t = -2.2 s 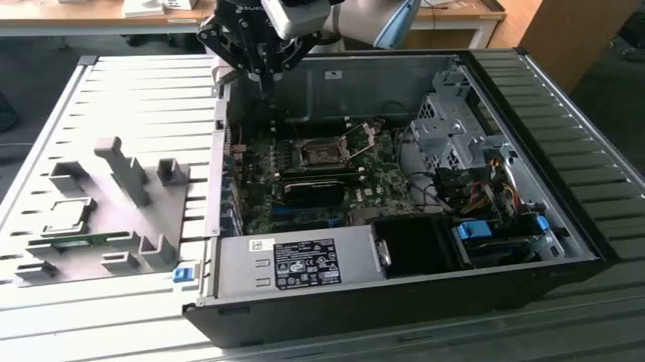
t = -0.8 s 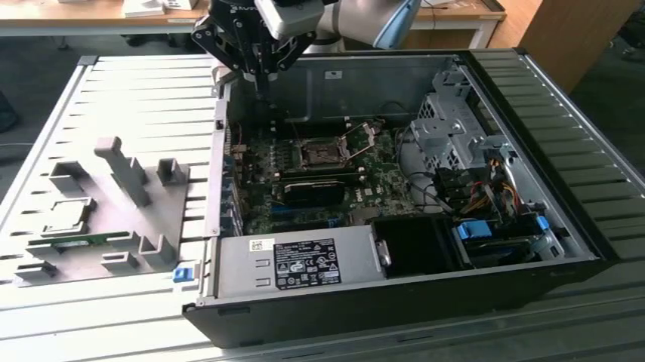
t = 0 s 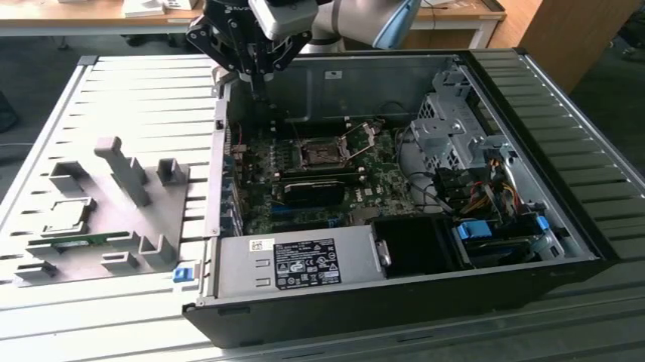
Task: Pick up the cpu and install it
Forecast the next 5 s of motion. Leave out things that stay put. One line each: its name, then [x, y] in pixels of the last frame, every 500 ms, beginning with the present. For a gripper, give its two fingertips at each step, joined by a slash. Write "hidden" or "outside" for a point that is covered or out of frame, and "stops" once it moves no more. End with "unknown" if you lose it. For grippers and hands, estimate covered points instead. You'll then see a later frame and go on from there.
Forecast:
gripper: [261, 107]/[260, 107] [259, 108]/[258, 108] [257, 108]/[256, 108] [254, 108]/[254, 108] [252, 108]/[252, 108] [250, 108]/[250, 108] [248, 109]/[247, 109] [245, 109]/[245, 109] [243, 109]/[243, 109] stops

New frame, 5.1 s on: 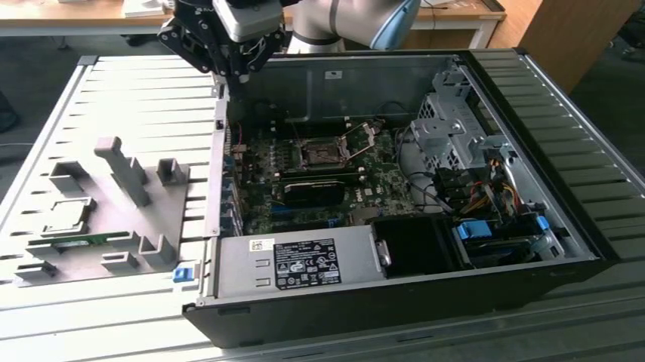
gripper: [238, 110]/[238, 110] [236, 110]/[236, 110] [234, 110]/[234, 111] [232, 111]/[232, 111] [230, 111]/[230, 111] [228, 111]/[228, 111] [227, 111]/[226, 111] [225, 112]/[224, 112] [223, 112]/[222, 112] stops

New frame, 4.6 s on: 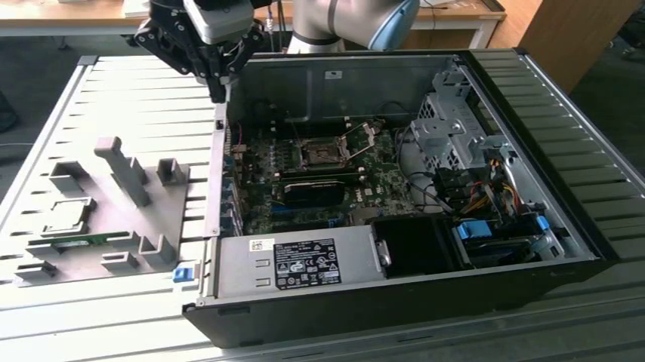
gripper: [220, 112]/[220, 112] [218, 113]/[218, 113] [216, 113]/[215, 113] [213, 113]/[212, 113] [210, 113]/[210, 113] [208, 114]/[208, 114] [206, 114]/[205, 114] [203, 114]/[203, 114] [201, 115]/[201, 115] stops

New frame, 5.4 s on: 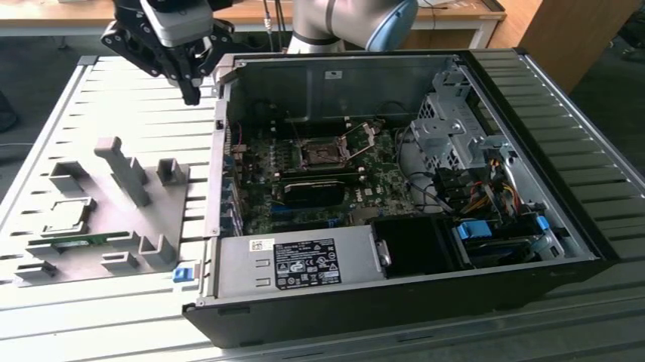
gripper: [195, 115]/[194, 115] [192, 116]/[192, 116] [190, 116]/[189, 116] [188, 116]/[187, 116] [185, 117]/[185, 117] [183, 117]/[183, 117] [181, 117]/[181, 117] [179, 117]/[179, 117] [177, 118]/[177, 118] stops

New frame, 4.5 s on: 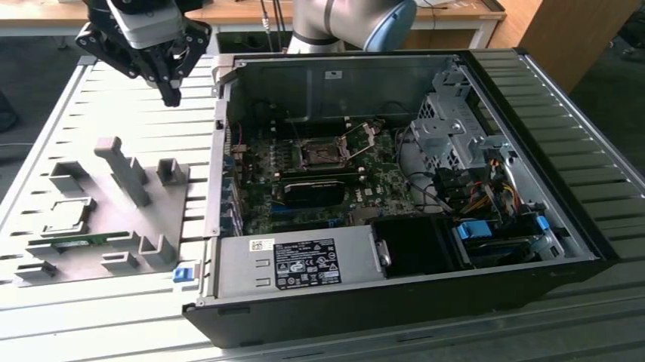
gripper: [175, 118]/[175, 118] [173, 118]/[173, 118] [171, 119]/[171, 119] [169, 119]/[168, 119] [167, 119]/[167, 119] [165, 119]/[165, 119] [163, 120]/[163, 120] [161, 120]/[161, 120] [160, 120]/[159, 120] stops

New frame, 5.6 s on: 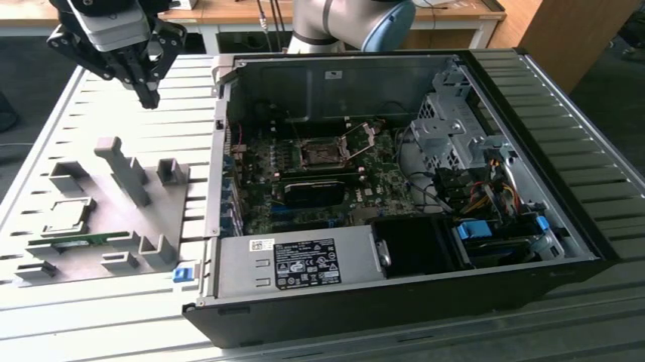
gripper: [154, 121]/[153, 121] [152, 121]/[152, 121] [150, 121]/[150, 121] [149, 122]/[148, 122] [148, 122]/[147, 122] [146, 122]/[146, 122] [144, 122]/[144, 122] [143, 122]/[142, 122] [141, 123]/[140, 123] stops

